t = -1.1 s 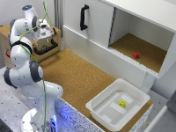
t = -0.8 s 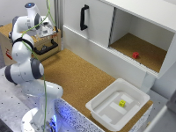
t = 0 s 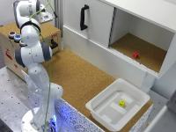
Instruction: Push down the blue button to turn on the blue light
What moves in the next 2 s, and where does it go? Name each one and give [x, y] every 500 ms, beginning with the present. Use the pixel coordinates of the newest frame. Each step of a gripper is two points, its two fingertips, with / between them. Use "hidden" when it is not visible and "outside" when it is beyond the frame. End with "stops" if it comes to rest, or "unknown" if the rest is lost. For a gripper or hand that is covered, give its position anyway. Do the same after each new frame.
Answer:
gripper: [42, 24]/[33, 27] [30, 25]/[21, 29] [19, 25]/[12, 30] [20, 27]/[14, 31] [19, 28]/[17, 29]

